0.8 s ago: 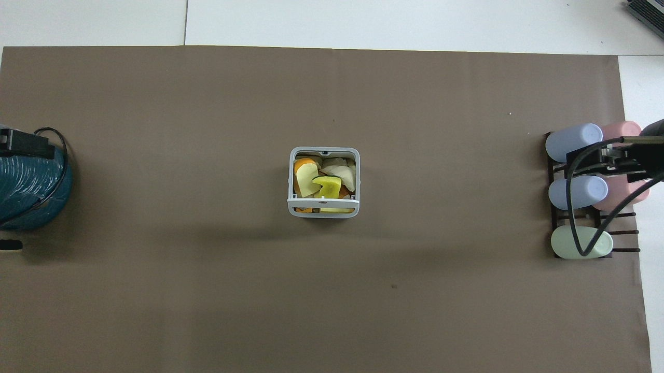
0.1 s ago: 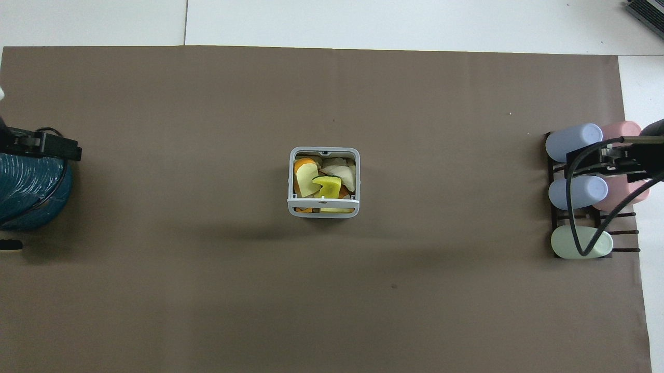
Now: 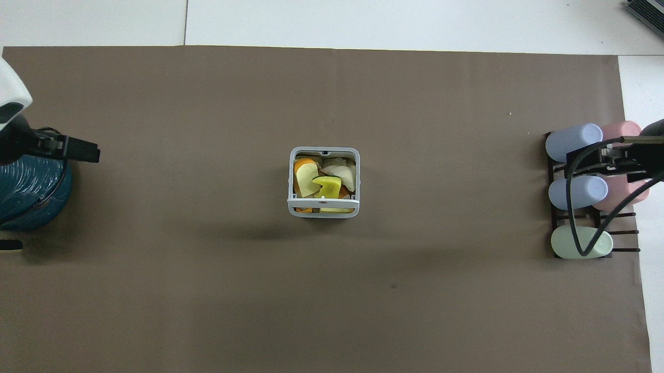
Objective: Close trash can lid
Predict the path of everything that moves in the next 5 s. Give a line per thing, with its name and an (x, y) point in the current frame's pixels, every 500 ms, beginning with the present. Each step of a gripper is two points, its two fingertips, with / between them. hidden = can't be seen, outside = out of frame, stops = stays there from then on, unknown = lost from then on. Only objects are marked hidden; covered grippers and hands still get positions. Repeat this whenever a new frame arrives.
white trash can lid: (324, 204) (324, 204) (324, 204) (324, 199) (324, 187) stops
robot's left gripper: (89, 154)/(33, 147) (202, 194)/(153, 183) (282, 215)/(254, 212) (308, 202)/(307, 202) (315, 167)/(314, 167) (318, 154)/(317, 154) (322, 155)/(321, 155) (310, 167)/(296, 169) (250, 164)/(205, 166) (145, 145)/(96, 147) (53, 129)/outside

